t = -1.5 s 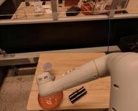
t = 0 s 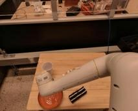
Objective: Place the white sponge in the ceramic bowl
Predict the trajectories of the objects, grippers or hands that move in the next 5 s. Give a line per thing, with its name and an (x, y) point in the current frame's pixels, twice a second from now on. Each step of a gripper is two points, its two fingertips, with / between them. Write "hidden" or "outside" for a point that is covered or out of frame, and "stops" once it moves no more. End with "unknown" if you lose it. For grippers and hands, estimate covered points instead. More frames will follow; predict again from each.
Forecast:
robot's right gripper: (47, 82)/(43, 73) (47, 81)/(43, 72) (46, 77)/(43, 72) (46, 77)/(43, 69) (46, 79)/(39, 66) (47, 79)/(37, 68) (51, 75)/(36, 71) (50, 79)/(35, 78) (52, 84)/(38, 84) (53, 83)/(39, 83) (52, 83)/(41, 83)

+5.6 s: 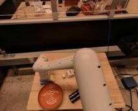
blue-grey sponge: (47, 81) (48, 78) (48, 81) (49, 85) (50, 88) (51, 92) (52, 95) stops
robot's right gripper: (49, 83)/(45, 83) (52, 80)/(44, 80) (51, 73)/(45, 72) (50, 79)/(43, 78) (52, 88)/(37, 89) (56, 89)/(38, 89) (50, 90)/(44, 90) stops

